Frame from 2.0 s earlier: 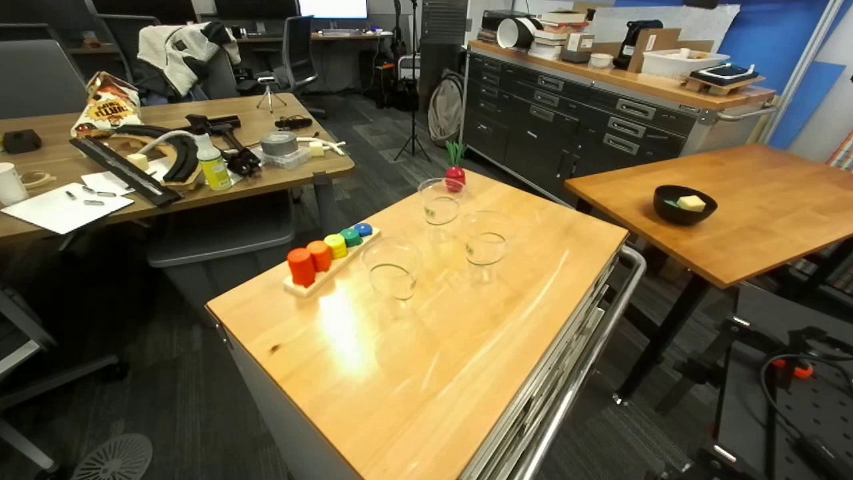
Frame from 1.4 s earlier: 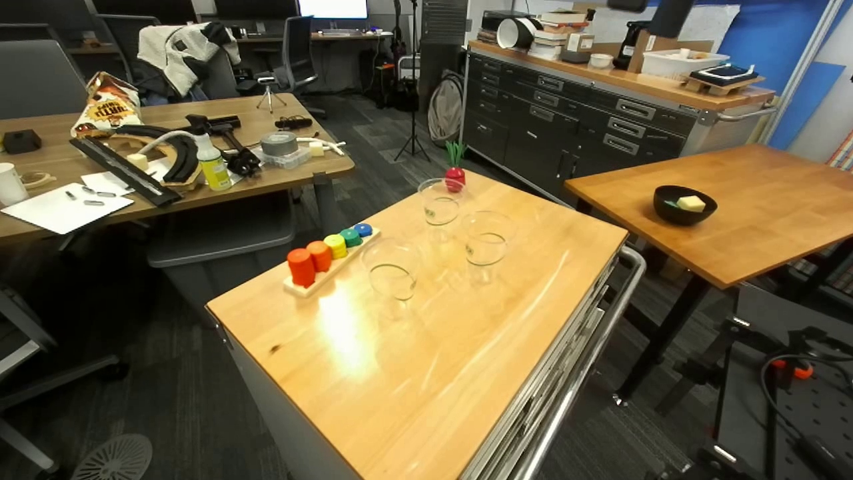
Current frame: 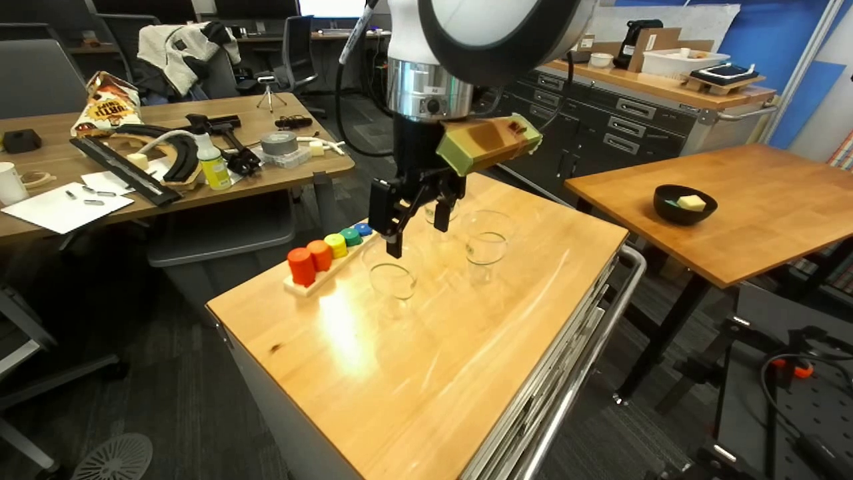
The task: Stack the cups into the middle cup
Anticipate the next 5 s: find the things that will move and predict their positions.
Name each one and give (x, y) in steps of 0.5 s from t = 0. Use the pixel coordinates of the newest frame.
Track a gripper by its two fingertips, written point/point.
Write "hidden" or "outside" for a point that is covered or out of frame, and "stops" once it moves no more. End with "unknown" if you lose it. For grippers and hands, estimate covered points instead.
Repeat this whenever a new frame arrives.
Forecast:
clear plastic cup: (392, 277) (392, 277) (392, 277) (387, 274) (377, 255) (426, 152) (498, 130) (533, 157) (526, 178) (506, 186) (494, 208)
gripper: (438, 231)/(396, 256) (428, 237)/(389, 264) (429, 255)/(406, 270) (405, 255)/(402, 256) (401, 240)/(398, 241) (449, 144)/(446, 143) (537, 110)/(534, 109) (569, 151)/(565, 150) (555, 180)/(552, 180) (534, 185)/(531, 184) (518, 187)/(515, 186)

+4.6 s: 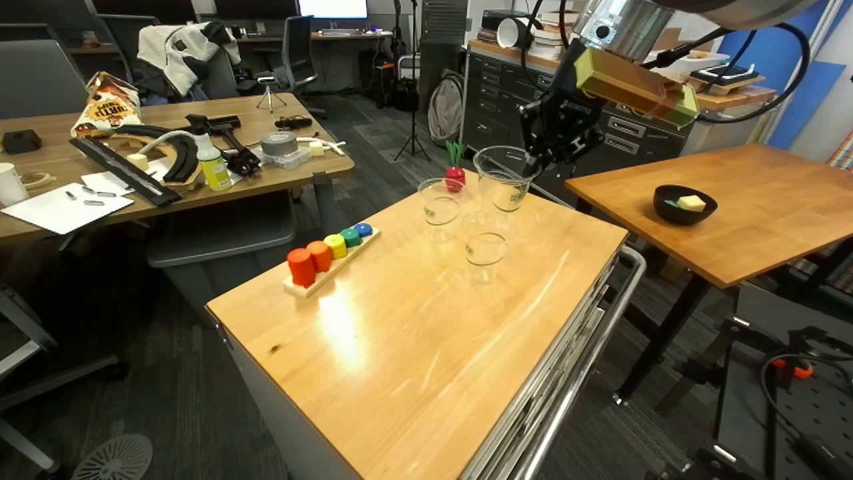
clear plastic cup: (503, 188) (492, 214) (491, 242) stops
clear plastic cup: (441, 208) (441, 208) (441, 208) (441, 208) (441, 208) (441, 208) (441, 208) (441, 208) (433, 204) (429, 166) (467, 130)
gripper: (529, 182)/(526, 181) (517, 191)/(515, 191) (527, 202)/(501, 197) (528, 159)/(479, 147) (514, 148)/(467, 138) (495, 170)/(452, 164) (481, 187)/(440, 184) (469, 207)/(451, 207) (453, 201)/(451, 201) (448, 169)/(446, 168) (489, 118)/(486, 117)

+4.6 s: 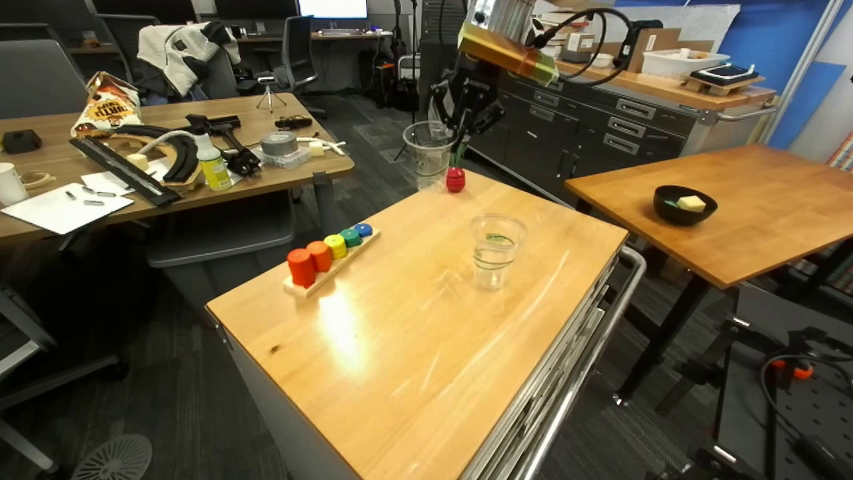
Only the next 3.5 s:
clear plastic cup: (429, 156) (477, 123) (500, 152) (513, 186) (507, 218) (500, 243) stops
gripper: (452, 156)/(449, 155) (503, 116)/(500, 115) (547, 151)/(543, 150) (543, 189)/(540, 188) (537, 216)/(534, 215) (552, 216)/(520, 210) (591, 171)/(544, 170) (653, 54)/(619, 41)

